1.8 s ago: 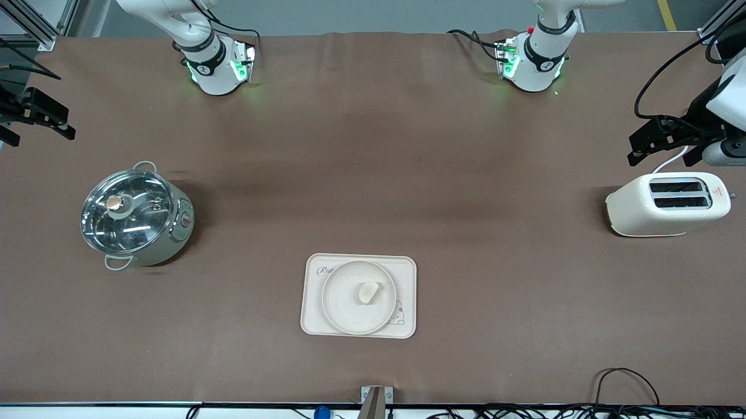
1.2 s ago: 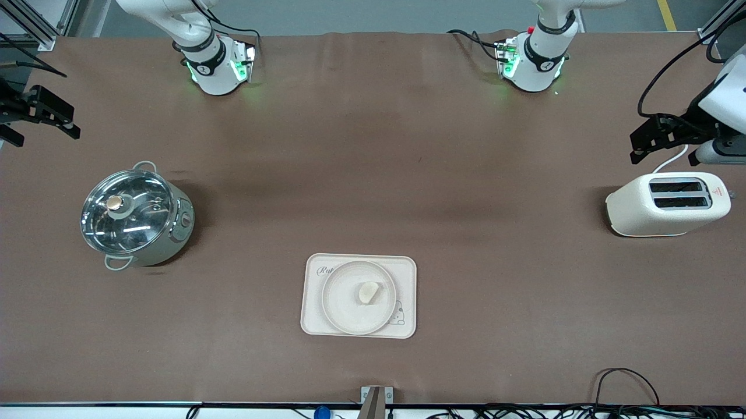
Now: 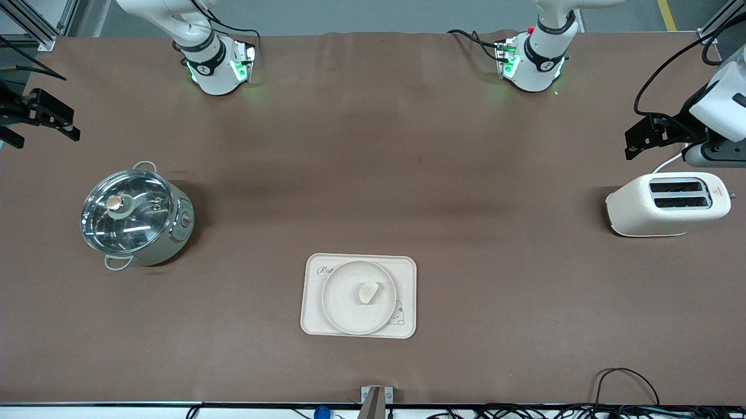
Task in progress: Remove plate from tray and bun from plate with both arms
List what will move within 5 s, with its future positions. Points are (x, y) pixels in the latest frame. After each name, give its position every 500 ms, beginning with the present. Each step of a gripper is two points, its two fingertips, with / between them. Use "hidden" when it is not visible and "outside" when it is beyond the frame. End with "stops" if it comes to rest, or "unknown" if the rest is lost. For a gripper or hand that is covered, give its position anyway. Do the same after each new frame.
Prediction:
robot's right gripper: (25, 143)/(77, 137) (25, 144)/(77, 137) (54, 156)/(105, 147) (28, 149)/(78, 144) (24, 147)/(73, 143) (29, 146)/(79, 141) (33, 144)/(82, 139) (34, 145)/(83, 139) (141, 201)/(184, 193) (245, 249)/(274, 243) (300, 275)/(323, 272)

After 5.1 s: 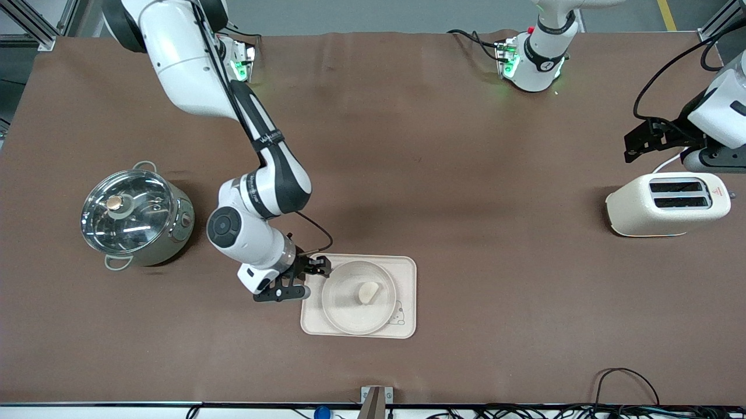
round cream plate: (359, 297) (359, 297) (359, 297) (359, 297) (359, 297) (358, 295) (355, 257) (362, 219) (372, 212) stops
small white bun: (368, 292) (368, 292) (368, 292) (368, 292) (369, 293) (368, 289) (365, 251) (371, 213) (379, 206) stops
robot's left gripper: (629, 158)/(680, 160) (634, 159)/(685, 160) (634, 159)/(686, 160) (634, 160)/(686, 160) (634, 160)/(686, 160) (635, 160)/(686, 160) (635, 160)/(686, 160) (635, 160)/(686, 160) (636, 160)/(687, 160) (631, 160)/(680, 160) (522, 189)/(562, 187)
robot's right gripper: (304, 277)/(326, 274) (318, 287)/(336, 285) (313, 295)/(330, 294) (322, 296)/(330, 296) (324, 297)/(326, 297) (321, 299)/(323, 299) (314, 258)/(315, 258) (327, 224)/(329, 224) (337, 219)/(338, 218) (330, 222)/(343, 218) (273, 234)/(305, 228)

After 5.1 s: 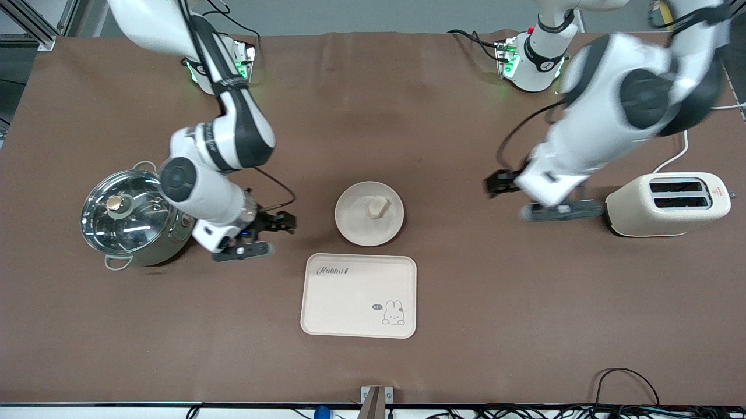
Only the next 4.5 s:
small white bun: (377, 207) (377, 207) hidden hidden hidden hidden (530, 256) stops
robot's left gripper: (487, 195)/(527, 193) (379, 211)/(414, 209) (360, 208)/(390, 205) (361, 208)/(384, 206) (376, 210)/(381, 209) (473, 235)/(477, 235) (532, 255)/(537, 255) (526, 258)/(553, 258) (562, 262)/(598, 259) (607, 204)/(654, 206)
robot's right gripper: (255, 236)/(288, 231) (138, 214)/(180, 211) (99, 182)/(145, 179) (67, 169)/(116, 167) (44, 150)/(93, 146) (50, 147)/(99, 141) (46, 152)/(95, 146) (31, 147)/(82, 141) (30, 146)/(82, 140) (37, 136)/(88, 131)

